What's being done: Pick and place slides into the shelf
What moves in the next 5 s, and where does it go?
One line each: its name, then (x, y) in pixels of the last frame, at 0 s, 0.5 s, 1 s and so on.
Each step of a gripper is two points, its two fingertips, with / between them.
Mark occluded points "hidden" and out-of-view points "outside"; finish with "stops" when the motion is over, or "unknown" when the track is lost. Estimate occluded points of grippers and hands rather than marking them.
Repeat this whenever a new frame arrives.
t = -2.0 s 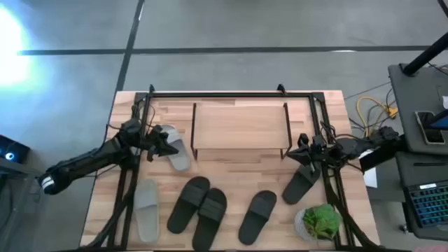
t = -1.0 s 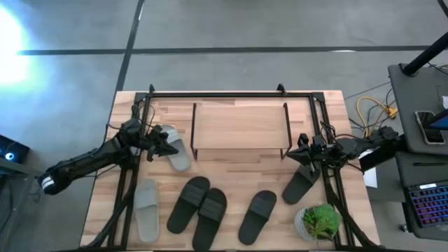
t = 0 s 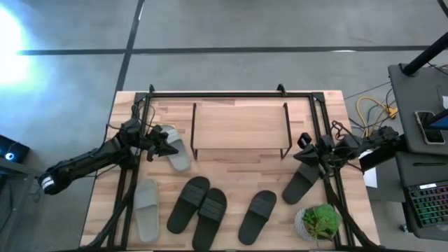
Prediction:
black slide sandal: (302, 181) (302, 181) (302, 181) (302, 181) (302, 181) (302, 181) (302, 181) (302, 181) (302, 179) (305, 173) (307, 166)
robot's right gripper: (293, 157)/(293, 157) (295, 140)/(295, 140) (334, 138)/(334, 138) (271, 171)/(271, 170) (292, 179)/(295, 174) (294, 193)/(299, 186) (308, 177)/(315, 173) (307, 177)/(315, 171) (308, 176)/(316, 170) (314, 168)/(323, 162) (313, 163)/(315, 161)

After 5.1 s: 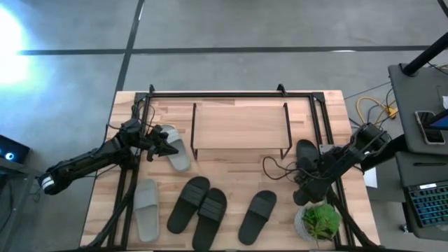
black slide sandal: (308, 165) (308, 164) (309, 164) (308, 164) (306, 162) (305, 162) (305, 162) (297, 164) (283, 168) (269, 173) (266, 170)
robot's right gripper: (313, 161)/(314, 161) (307, 160)/(307, 160) (308, 164)/(311, 159) (304, 168)/(307, 158) (307, 157)/(312, 150) (306, 152)/(309, 149) (305, 153)/(305, 153) (302, 157)/(302, 157) (289, 172)/(289, 172) (265, 168)/(265, 168) (260, 159)/(260, 158)

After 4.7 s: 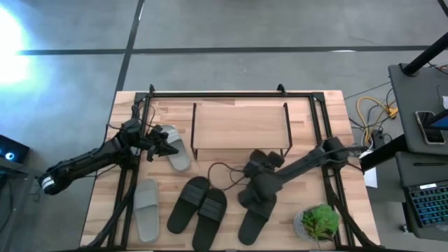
black slide sandal: (263, 174) (267, 167) (271, 162) (269, 162) (269, 160) (269, 160) (269, 160) (269, 160) (269, 160) (268, 155) (265, 146)
robot's right gripper: (263, 165)/(263, 165) (264, 155)/(264, 155) (270, 148)/(270, 148) (269, 150)/(270, 147) (272, 153)/(274, 149) (275, 179)/(281, 175) (275, 191)/(275, 191) (276, 187)/(276, 187) (276, 185)/(276, 185) (273, 174)/(273, 174) (267, 177)/(267, 177)

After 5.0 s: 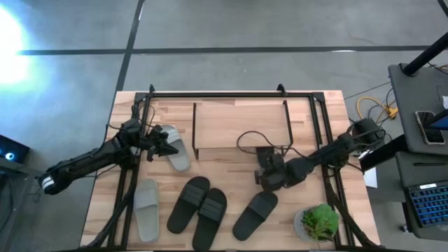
black slide sandal: (255, 216) (255, 216) (255, 216) (255, 216) (255, 216) (252, 206) (247, 192) (247, 186) (247, 180) stops
robot's right gripper: (267, 177)/(267, 177) (262, 200)/(263, 199) (258, 216)/(262, 208) (254, 219)/(258, 211) (254, 210)/(258, 203) (256, 197)/(256, 197) (242, 173)/(242, 172) (244, 167)/(244, 167) (246, 171)/(246, 164) (243, 189)/(242, 180) (244, 219)/(251, 211)

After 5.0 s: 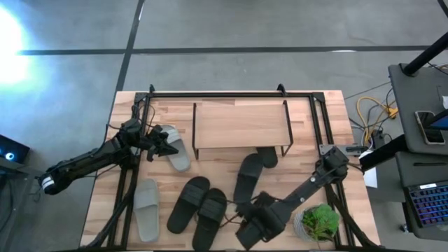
robot's right gripper: (244, 219)/(251, 211) (242, 215)/(242, 215) (235, 206)/(235, 206) (249, 200)/(249, 200) (258, 200)/(258, 200) (232, 211)/(233, 211) (231, 215)/(231, 215) (232, 204)/(233, 203) (248, 215)/(248, 215) (235, 218)/(235, 218) (228, 200)/(229, 200)

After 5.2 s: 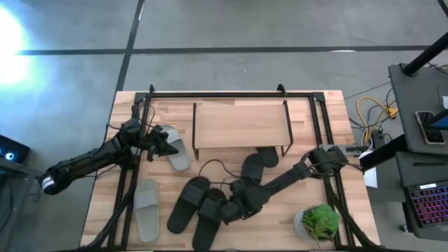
robot's right gripper: (236, 201)/(236, 201) (238, 201)/(238, 201) (270, 222)/(271, 222) (258, 191)/(262, 186) (256, 179)/(260, 170) (257, 173)/(260, 165) (256, 165)/(256, 165) (243, 166)/(243, 165) (247, 170)/(248, 163) (250, 197)/(257, 188) (245, 219)/(246, 219)

